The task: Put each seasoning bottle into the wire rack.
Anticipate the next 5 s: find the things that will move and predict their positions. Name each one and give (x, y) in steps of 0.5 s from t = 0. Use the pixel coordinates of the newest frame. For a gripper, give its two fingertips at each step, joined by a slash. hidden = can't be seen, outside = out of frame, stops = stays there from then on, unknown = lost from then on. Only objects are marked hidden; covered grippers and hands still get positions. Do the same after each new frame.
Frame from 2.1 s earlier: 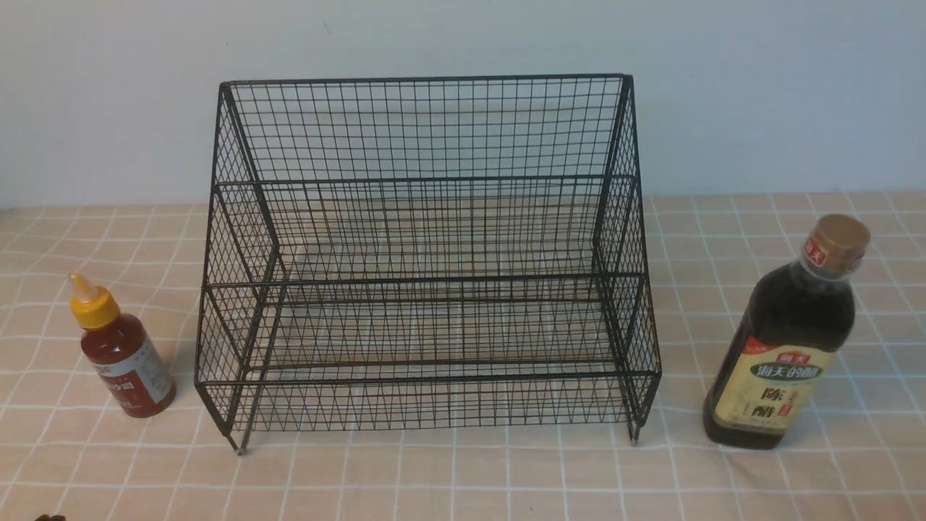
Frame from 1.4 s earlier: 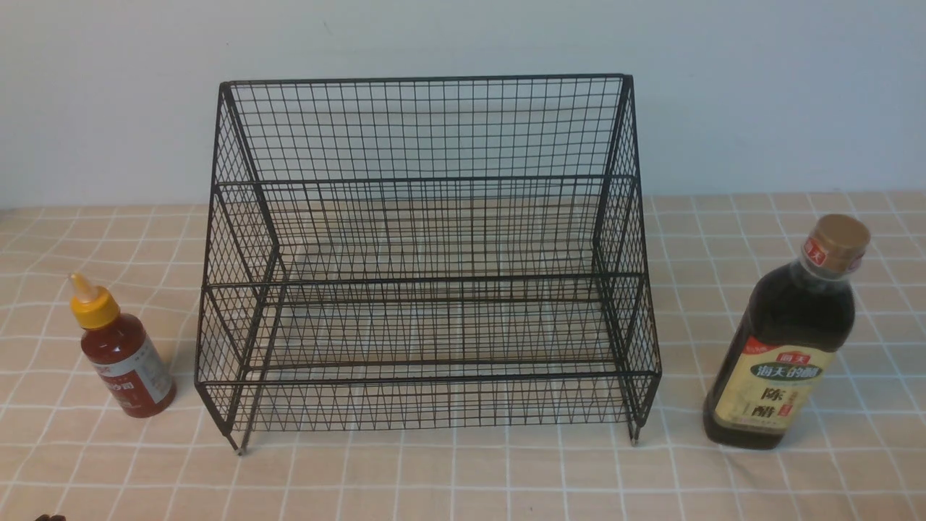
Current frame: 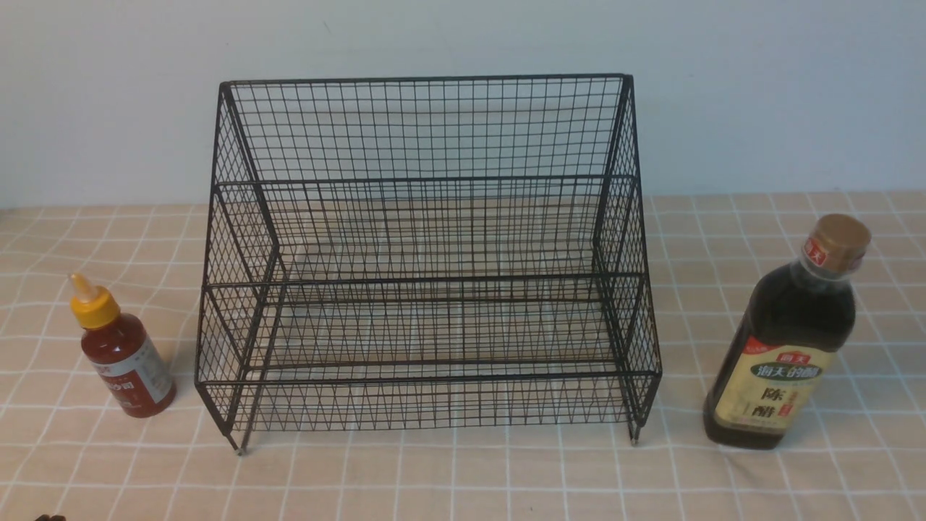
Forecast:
dark vinegar bottle: (784, 340) (784, 340) (784, 340) (745, 251) (706, 161) (635, 120) (612, 152) (592, 194) (578, 227) (570, 233) (570, 233)
robot's right gripper: outside (827, 219)/(889, 207) (765, 260)/(817, 246) (805, 124)/(849, 105) outside outside (567, 24)/(601, 11) (556, 93)/(586, 78) (544, 128)/(575, 113) outside outside

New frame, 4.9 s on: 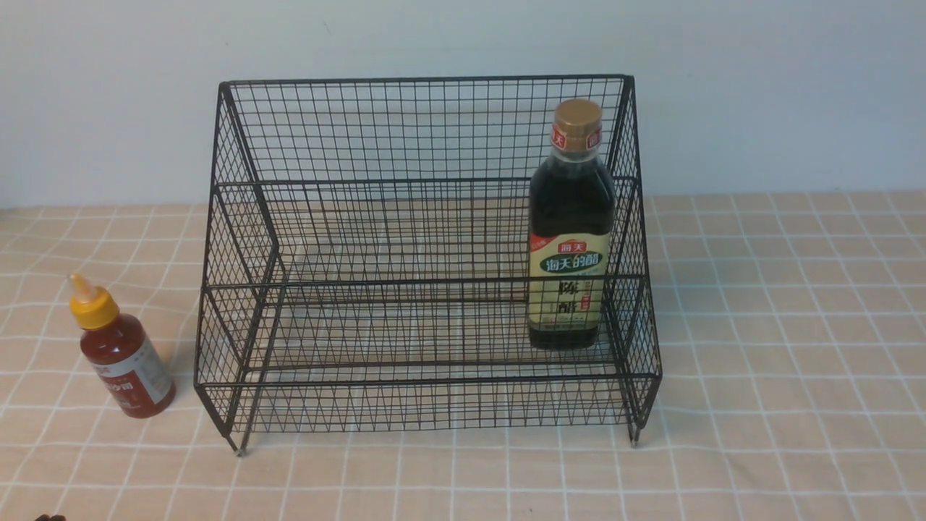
robot's left gripper: outside outside outside outside outside outside outside outside outside outside outside/(53, 254)
robot's right gripper: outside (804, 116)/(804, 116) outside outside outside outside stops

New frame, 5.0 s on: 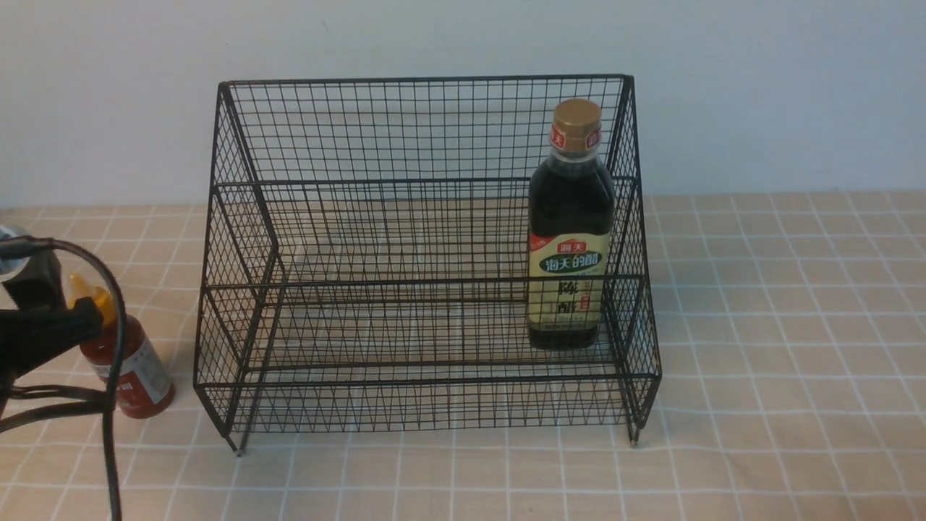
red sauce bottle with yellow cap: (122, 355) (122, 355) (115, 347) (101, 313) (172, 287) (258, 313) (281, 346) stops
robot's left gripper: outside/(53, 254) (39, 267)/(111, 252) (64, 289)/(104, 280) (41, 212)/(81, 210) (147, 172)/(187, 180) (248, 212)/(283, 219) (277, 263)/(311, 272) (271, 237)/(329, 250) (339, 343)/(342, 344) (203, 386)/(203, 386) (174, 367)/(174, 367)

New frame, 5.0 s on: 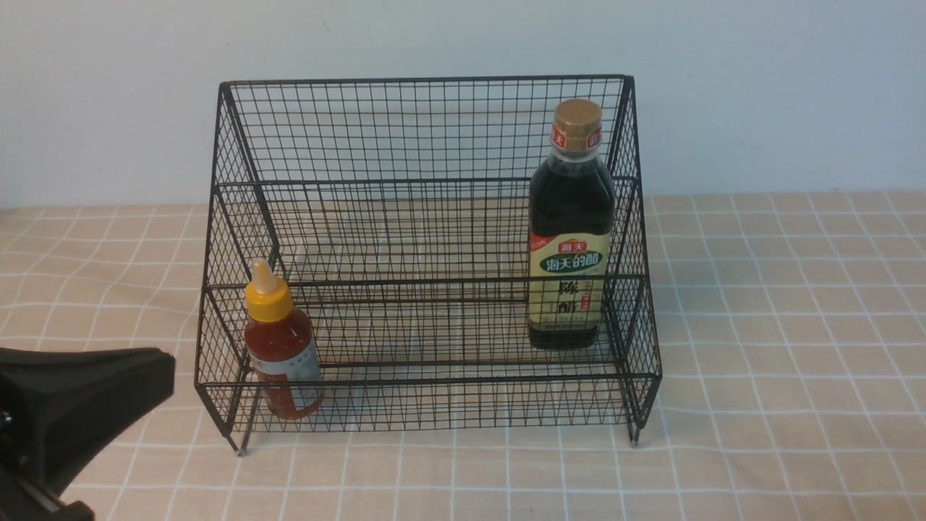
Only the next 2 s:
robot's left gripper: (174, 367)/(174, 367) (48, 430)/(48, 430) outside stops

